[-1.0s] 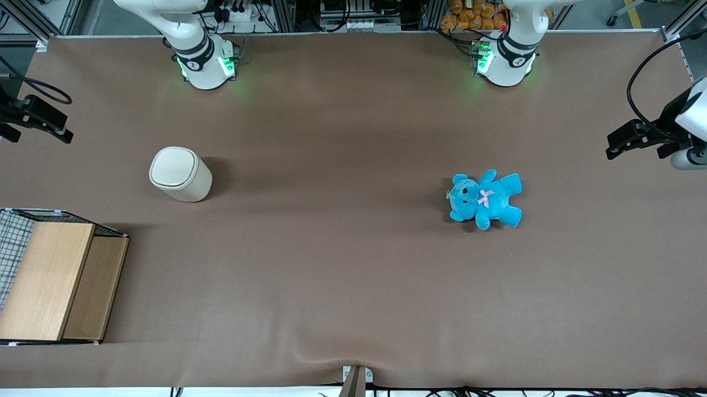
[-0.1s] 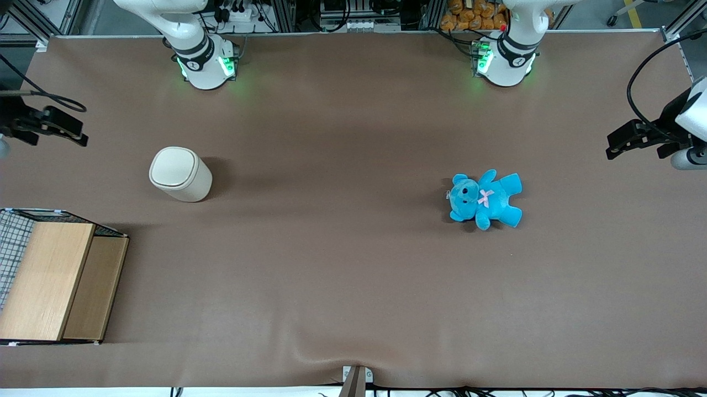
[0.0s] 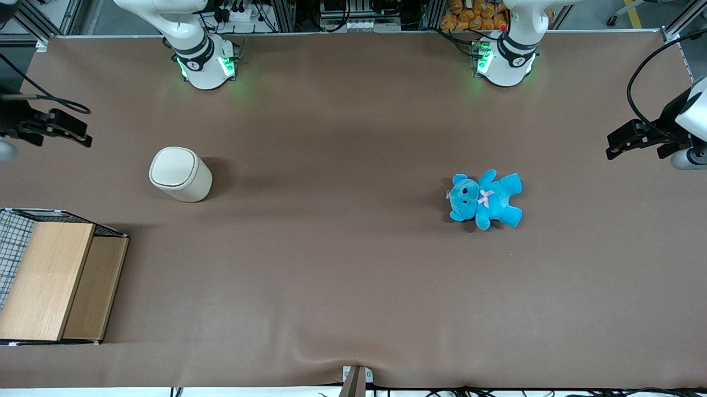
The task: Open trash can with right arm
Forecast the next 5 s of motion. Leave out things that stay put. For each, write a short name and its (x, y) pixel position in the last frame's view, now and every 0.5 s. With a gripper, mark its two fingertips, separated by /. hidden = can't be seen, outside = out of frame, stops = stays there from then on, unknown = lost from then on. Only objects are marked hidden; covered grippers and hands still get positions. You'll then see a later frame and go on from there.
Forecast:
left gripper: (92, 139)/(90, 146) (116, 145)/(115, 152) (130, 153)/(129, 159) (141, 150)/(139, 156) (153, 153)/(152, 158) (159, 155)/(158, 161) (164, 159)/(163, 165) (162, 160)/(161, 165) (151, 153)/(150, 158) stops

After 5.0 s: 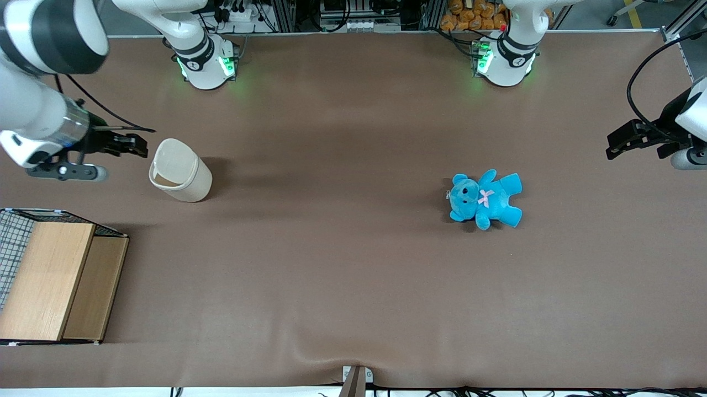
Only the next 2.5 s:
left gripper: (148, 150)/(147, 156) (114, 145)/(113, 151) (86, 138)/(84, 145) (83, 133)/(81, 140) stops

